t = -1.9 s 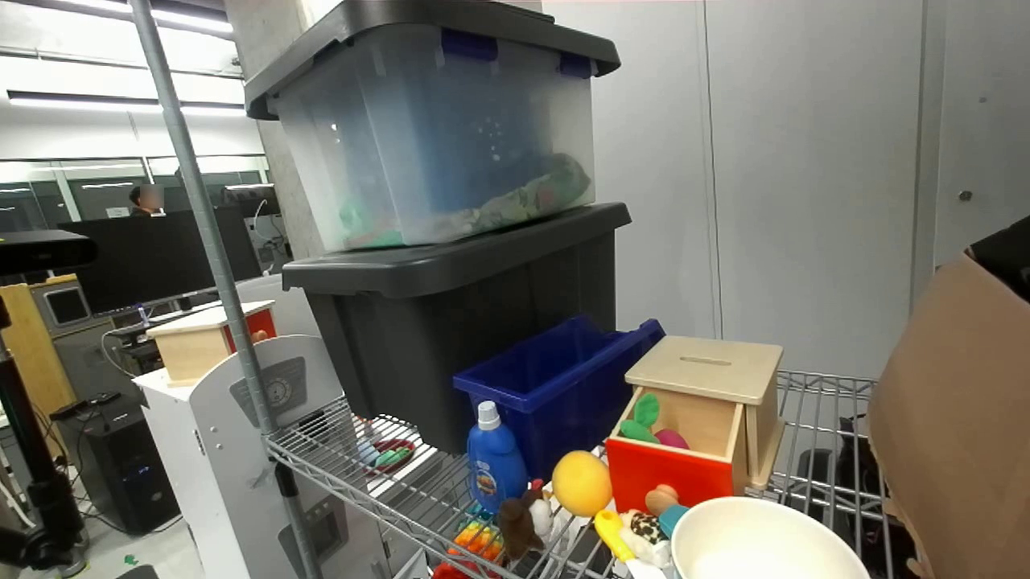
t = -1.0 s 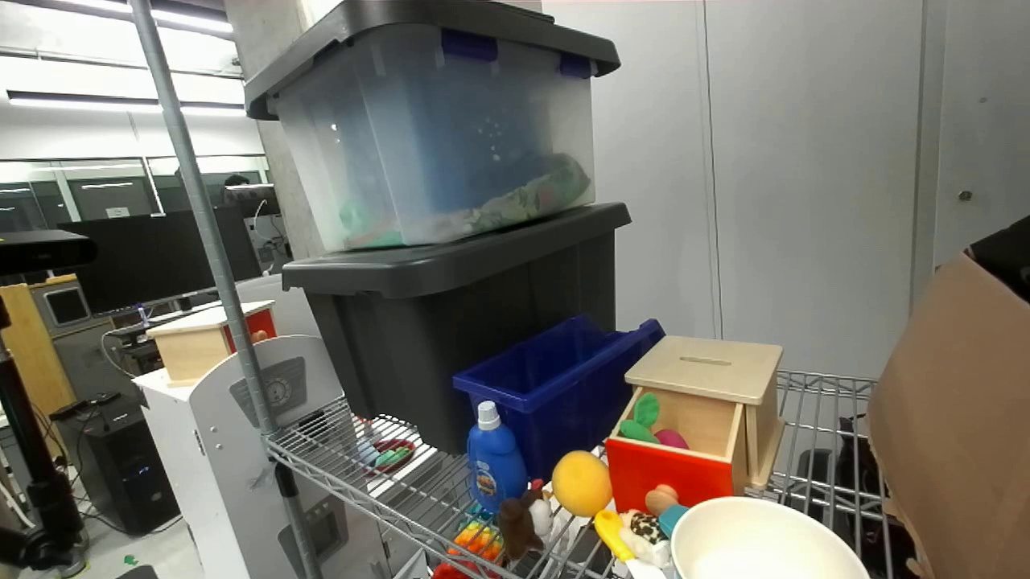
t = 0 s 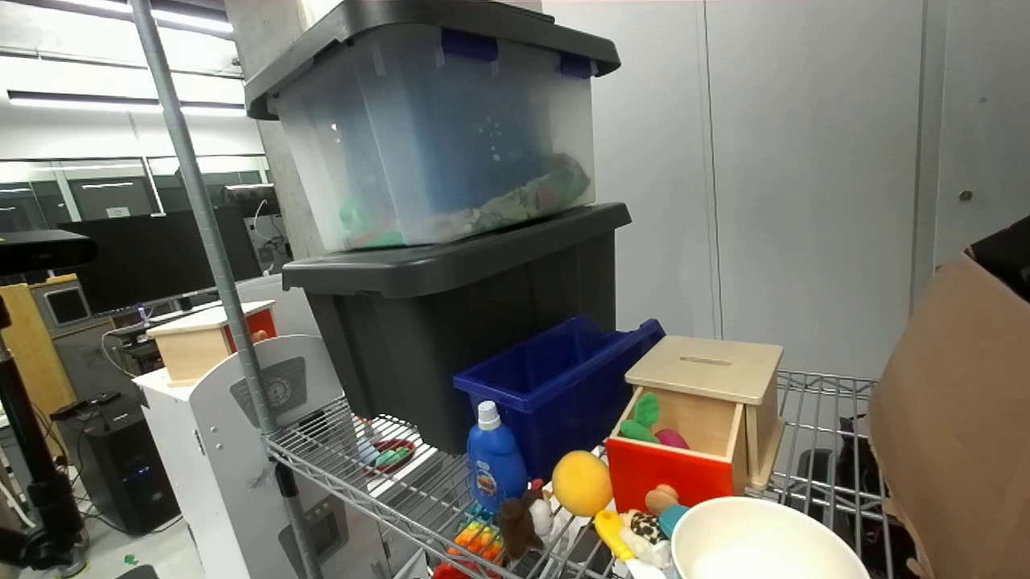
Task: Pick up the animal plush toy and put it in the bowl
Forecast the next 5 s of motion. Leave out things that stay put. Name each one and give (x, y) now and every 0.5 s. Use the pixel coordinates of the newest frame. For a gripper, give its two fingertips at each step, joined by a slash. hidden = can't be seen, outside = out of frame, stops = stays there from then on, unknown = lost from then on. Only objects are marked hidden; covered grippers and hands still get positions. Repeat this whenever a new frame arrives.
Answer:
gripper: outside outside outside outside (259, 235)/(167, 271) (418, 304)/(286, 327) (499, 325)/(353, 347) (578, 303)/(432, 335) (604, 314)/(469, 345) (604, 357)/(473, 378) (606, 426)/(476, 426)

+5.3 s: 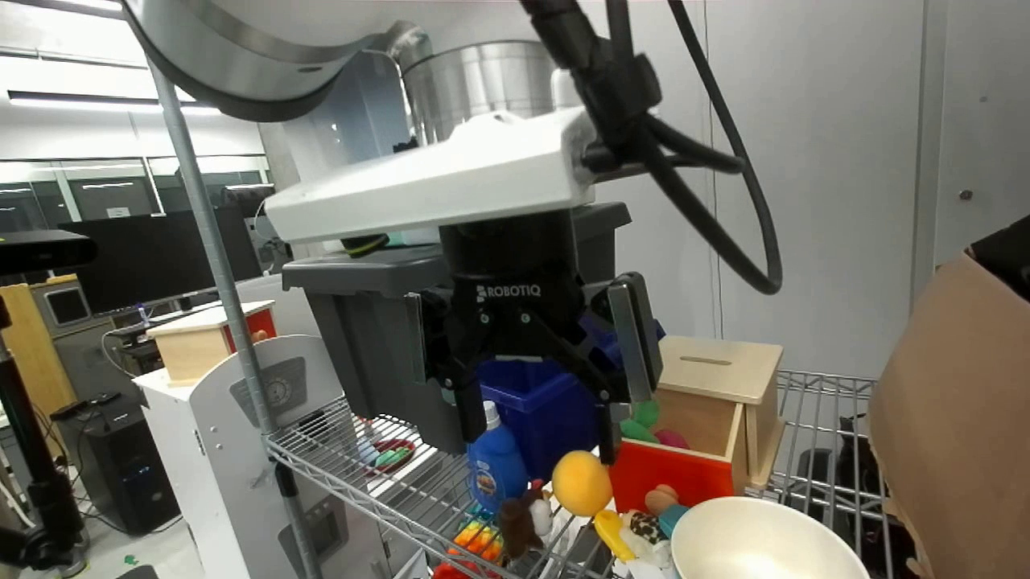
gripper: (608, 457)/(482, 439) (604, 454)/(482, 430) (603, 456)/(482, 432) (626, 473)/(505, 448) (659, 488)/(538, 466) (637, 473)/(531, 454) (629, 469)/(531, 452) (600, 466)/(515, 452) (604, 467)/(521, 453) stops

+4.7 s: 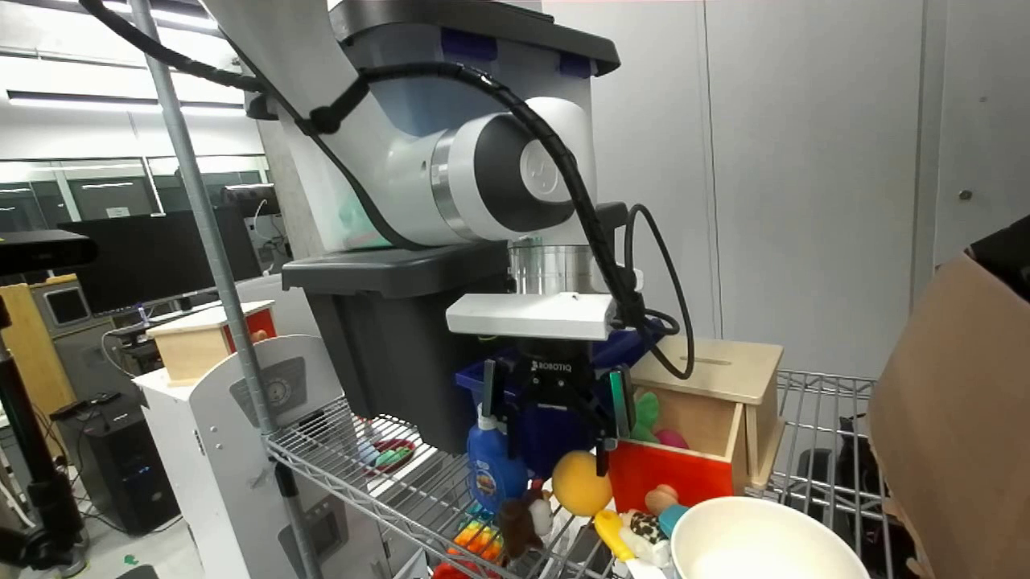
blue detergent bottle: (496, 463) (496, 463) (494, 463) (486, 462) (462, 469) (427, 487) stops
gripper: (601, 472)/(520, 458) (604, 470)/(523, 456) (602, 473)/(520, 458) (573, 492)/(494, 476) (545, 492)/(468, 477) (543, 495)/(467, 479) (545, 498)/(468, 482) (560, 514)/(480, 494) (562, 514)/(481, 494) (562, 513)/(482, 494) (559, 523)/(479, 502)

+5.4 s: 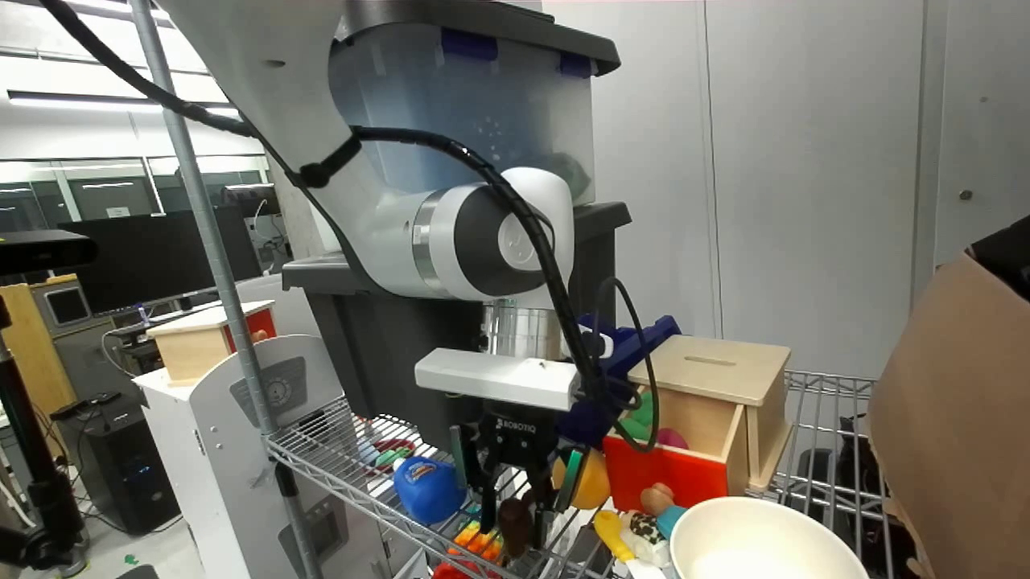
brown plush animal: (518, 528) (518, 528) (515, 521) (509, 518) (502, 519) (517, 529) (531, 539) (562, 515) (589, 468) (629, 457) (656, 457)
white plush chicken: (539, 508) (542, 507) (539, 502) (534, 498) (528, 497) (548, 502) (568, 507) (599, 481) (623, 434) (661, 420) (688, 417)
gripper: (541, 544)/(491, 529) (518, 544)/(511, 543) (513, 540)/(509, 539) (501, 532)/(497, 531) (494, 537)/(489, 535) (510, 550)/(504, 548) (518, 561)/(512, 558) (545, 540)/(539, 538) (577, 491)/(570, 490) (618, 470)/(610, 470) (648, 481)/(639, 480)

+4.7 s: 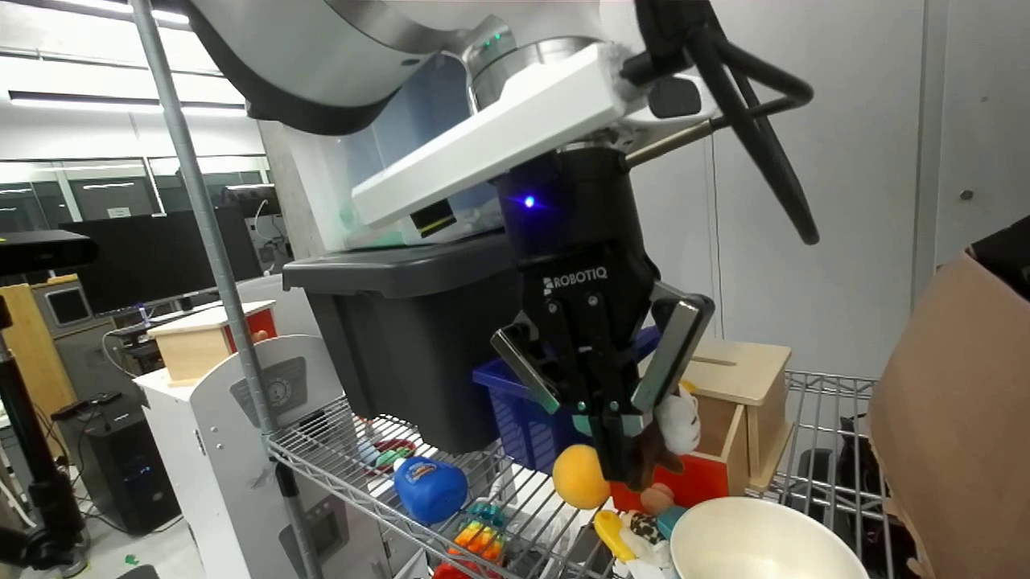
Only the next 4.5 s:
brown plush animal: (642, 454) (663, 458) (702, 449) (720, 429) (729, 401) (743, 405) (758, 415) (777, 415) (783, 399) (762, 492)
white plush chicken: (674, 415) (695, 418) (732, 409) (747, 384) (751, 357) (765, 364) (780, 376) (798, 379) (803, 365) hidden
gripper: (633, 476)/(625, 476) (652, 481)/(643, 481) (689, 474)/(679, 474) (708, 451)/(698, 451) (718, 423)/(708, 423) (719, 416)/(710, 417) (750, 448)/(741, 448) (778, 449)/(768, 449) (788, 430)/(778, 430) (805, 410)/(744, 415)

